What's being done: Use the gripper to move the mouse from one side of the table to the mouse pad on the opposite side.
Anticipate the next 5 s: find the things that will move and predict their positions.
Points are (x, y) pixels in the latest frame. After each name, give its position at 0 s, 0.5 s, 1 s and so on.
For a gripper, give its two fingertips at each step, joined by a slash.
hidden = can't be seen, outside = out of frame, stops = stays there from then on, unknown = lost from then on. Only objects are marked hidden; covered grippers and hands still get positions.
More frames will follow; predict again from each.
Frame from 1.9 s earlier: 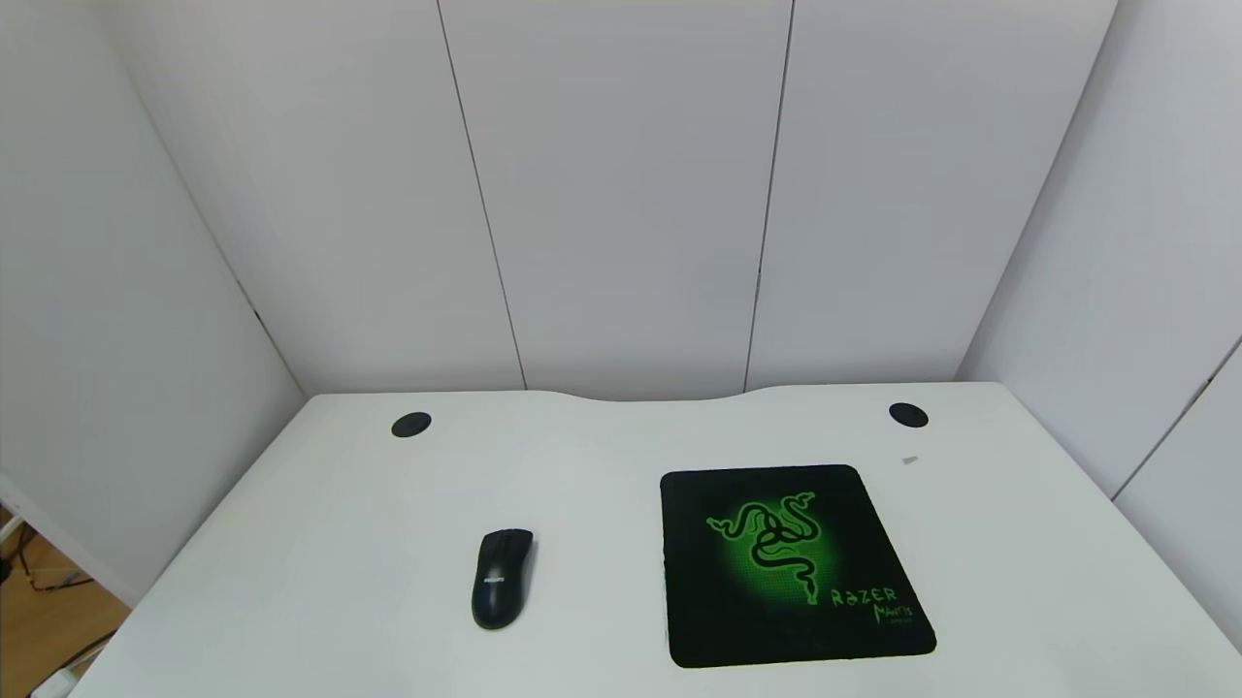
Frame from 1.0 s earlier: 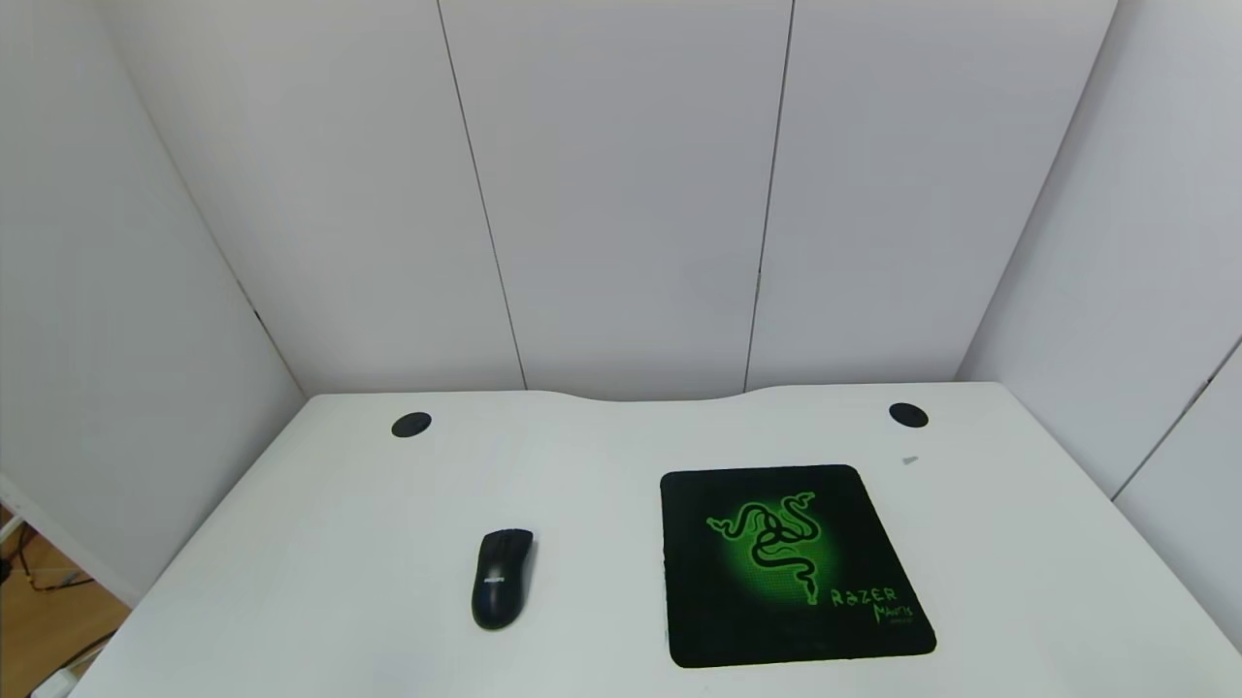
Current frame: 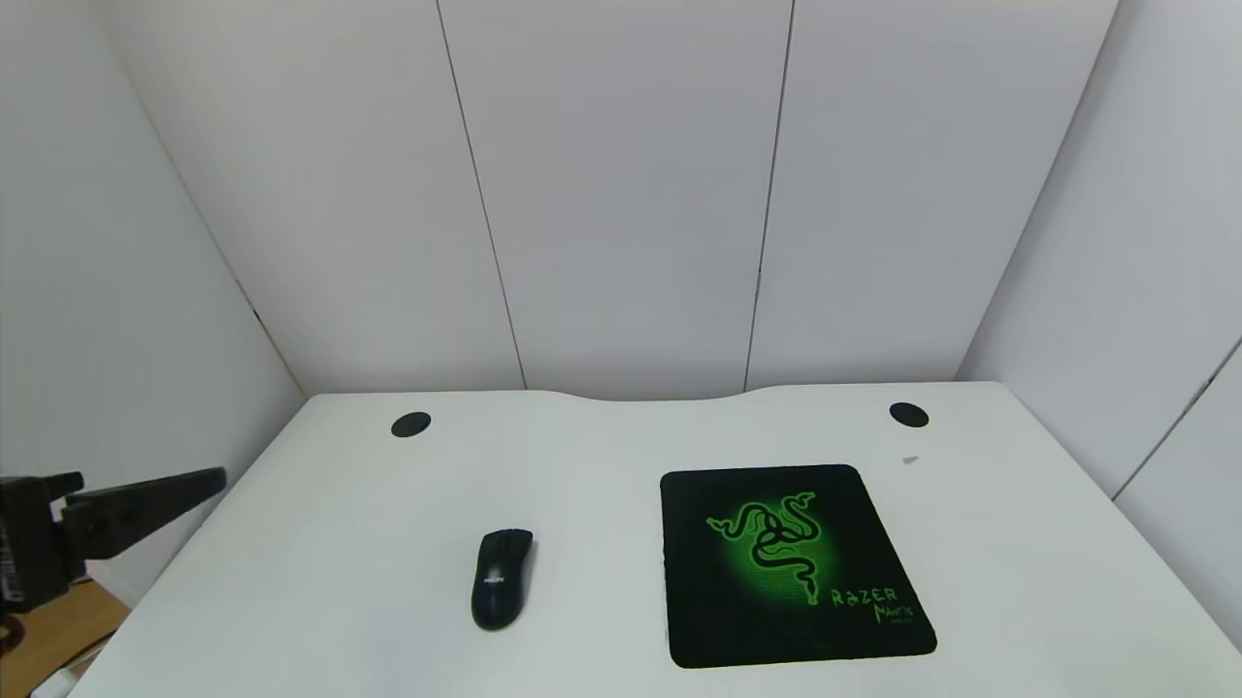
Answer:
black computer mouse: (503, 578) (503, 578) (503, 578) (503, 578) (503, 578) (503, 578) (503, 578) (503, 578) (498, 579) (494, 564) (490, 542)
robot's left gripper: (55, 469)/(203, 459) (199, 472)/(322, 467) (290, 492)/(404, 479) (373, 506)/(472, 500) (418, 525)/(507, 522) (434, 556)/(522, 549) (445, 563)/(531, 556) (446, 568)/(532, 561) (467, 566)/(512, 562) (468, 564)/(511, 561) (441, 544)/(489, 537)

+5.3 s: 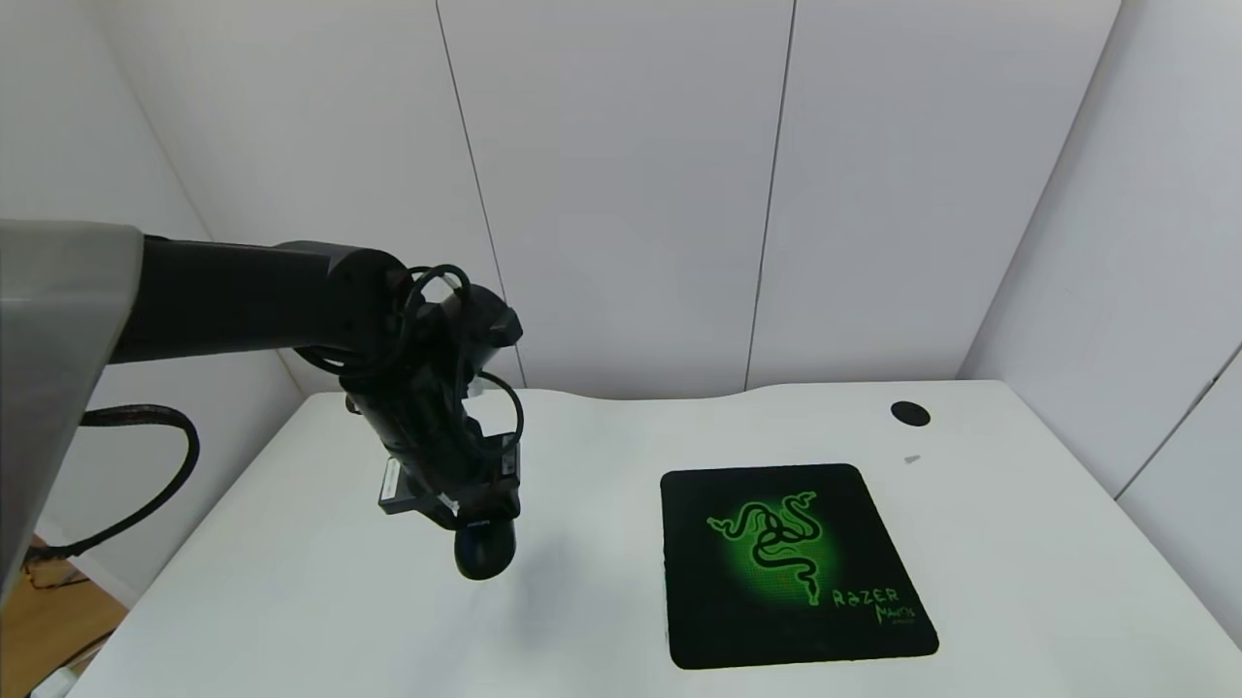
black computer mouse: (487, 527) (542, 513) (612, 531) (649, 543) (673, 551) (698, 559) (707, 561) (713, 563) stops
robot's left gripper: (453, 514)/(503, 504) (506, 497)/(557, 486) (580, 512)/(628, 502) (627, 540)/(675, 531) (662, 555)/(707, 547) (669, 546)/(711, 538) (687, 541)/(728, 533) (700, 547)/(741, 539) (696, 548)/(736, 541) (699, 551)/(739, 545) (687, 551)/(750, 544)

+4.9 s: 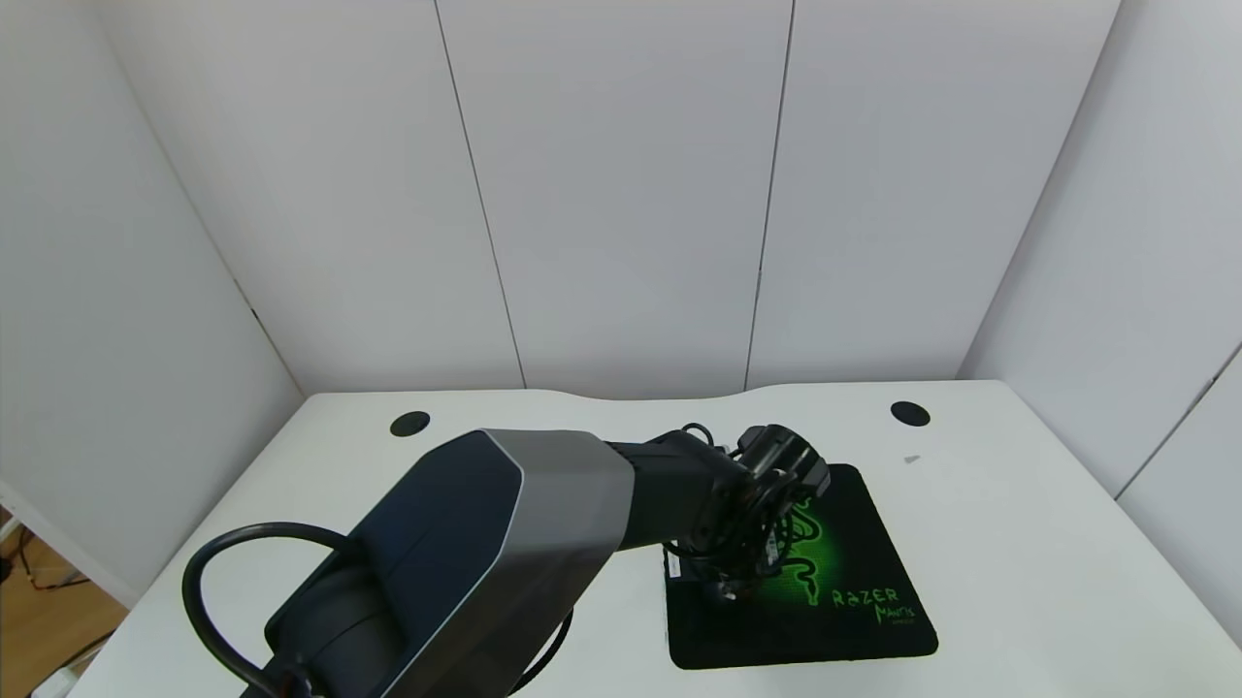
robot's left gripper: (689, 551)/(747, 544) (683, 549)/(755, 541) (677, 541)/(757, 533) (608, 459)/(691, 446) (461, 376)/(545, 353) (291, 355)/(390, 329) (158, 369)/(281, 341) outside/(103, 397) outside outside outside

